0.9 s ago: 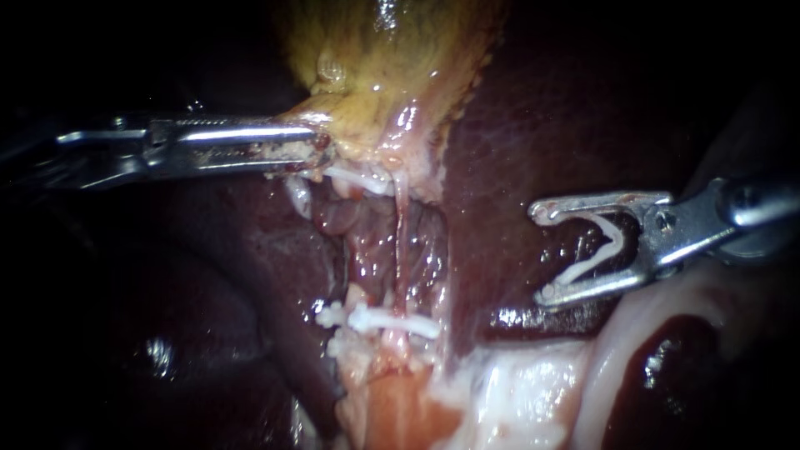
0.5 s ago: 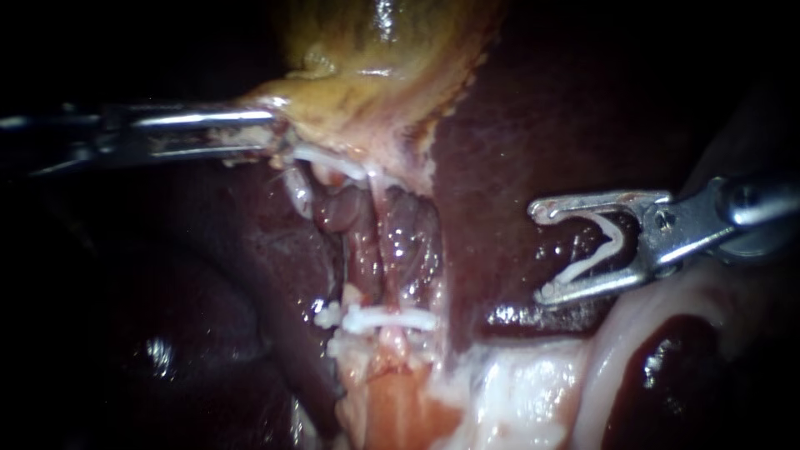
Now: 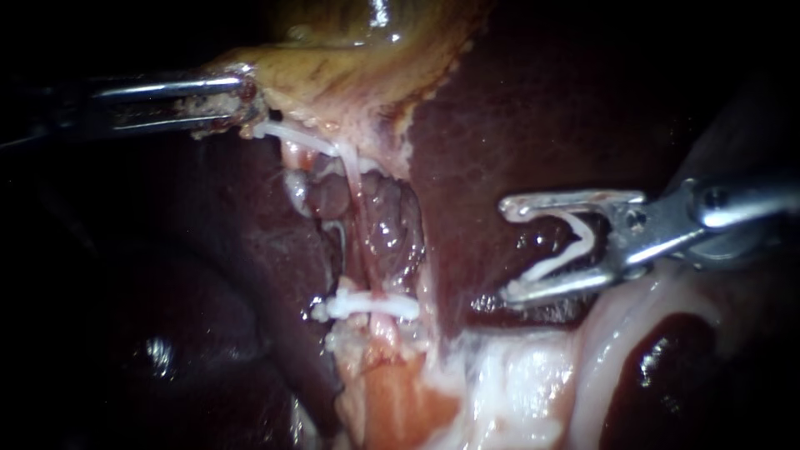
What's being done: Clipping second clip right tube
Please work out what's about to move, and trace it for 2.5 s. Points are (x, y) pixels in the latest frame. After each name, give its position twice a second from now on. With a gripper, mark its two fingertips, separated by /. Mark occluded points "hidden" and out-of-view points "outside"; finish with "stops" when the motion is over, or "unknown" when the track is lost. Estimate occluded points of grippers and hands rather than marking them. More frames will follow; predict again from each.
white surgical clip: (551, 247) (446, 254) (379, 278) (373, 295) (367, 312) (362, 325)
thin pink tube: (365, 231) (365, 231) (365, 232) (361, 236) (356, 240) (352, 243)
right gripper: (502, 207)/(502, 296) (408, 217)/(392, 294) (344, 249)/(319, 317) (330, 270)/(314, 336) (317, 292)/(309, 354) (306, 309)/(305, 369)

